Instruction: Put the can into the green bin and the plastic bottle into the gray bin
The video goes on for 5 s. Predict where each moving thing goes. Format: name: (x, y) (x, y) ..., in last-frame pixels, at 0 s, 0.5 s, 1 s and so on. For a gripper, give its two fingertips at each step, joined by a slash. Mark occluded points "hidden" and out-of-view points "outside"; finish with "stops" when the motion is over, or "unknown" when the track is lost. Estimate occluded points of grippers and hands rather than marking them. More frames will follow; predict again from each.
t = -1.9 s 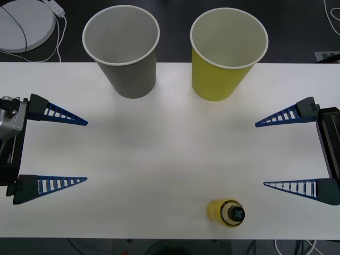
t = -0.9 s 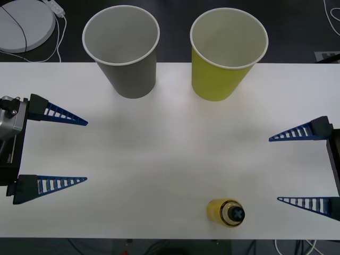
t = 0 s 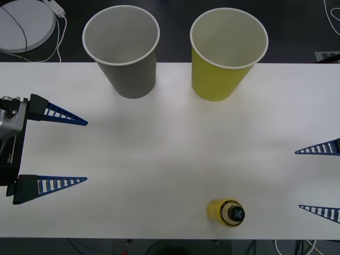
robot's right gripper: (302, 206)/(297, 156) (298, 217)/(292, 170) (284, 224)/(278, 178) (271, 230)/(264, 184) (259, 231)/(253, 185) (246, 231)/(240, 186) (232, 233)/(224, 188) (227, 240)/(218, 194) (226, 243)/(217, 198) (222, 227)/(220, 216) (222, 223)/(221, 214)

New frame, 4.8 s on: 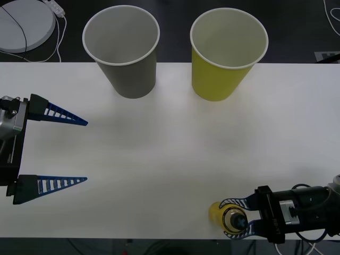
yellow-labeled plastic bottle with black cap: (228, 217) (232, 212) (236, 199) (244, 180) (246, 167) (248, 153) (249, 139) (249, 122) (253, 107) (242, 83) (216, 69)
robot's right gripper: (222, 225)/(220, 216) (225, 218)/(224, 209) (228, 203)/(228, 194) (236, 181)/(237, 172) (247, 166)/(249, 158) (245, 147)/(249, 141) (236, 128)/(242, 122) (238, 110)/(245, 105) (242, 91)/(249, 89) (227, 66)/(234, 63) (195, 55)/(203, 50)

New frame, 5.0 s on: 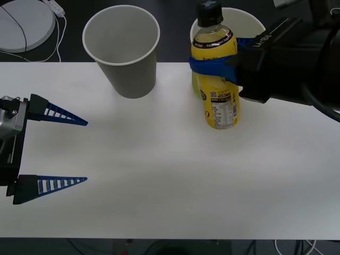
yellow-labeled plastic bottle with black cap: (216, 69) (193, 62) (177, 47) (159, 38) (137, 28) (123, 17) (119, 5) (117, 2) (117, 9) (121, 38) (124, 59)
robot's right gripper: (195, 55)/(203, 50) (171, 51)/(178, 44) (154, 34)/(161, 28) (135, 24)/(143, 19) (114, 10)/(122, 7) outside outside outside outside outside outside

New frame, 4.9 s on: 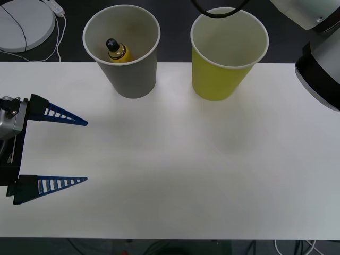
yellow-labeled plastic bottle with black cap: (123, 59) (130, 57) (133, 55) (130, 57) (128, 57) (126, 55) (126, 55) (127, 54) stops
robot's right gripper: outside outside outside outside outside outside (158, 11)/(178, 6) (211, 62)/(213, 35) (265, 98)/(257, 58) (290, 138)/(283, 90) (305, 168)/(295, 115)

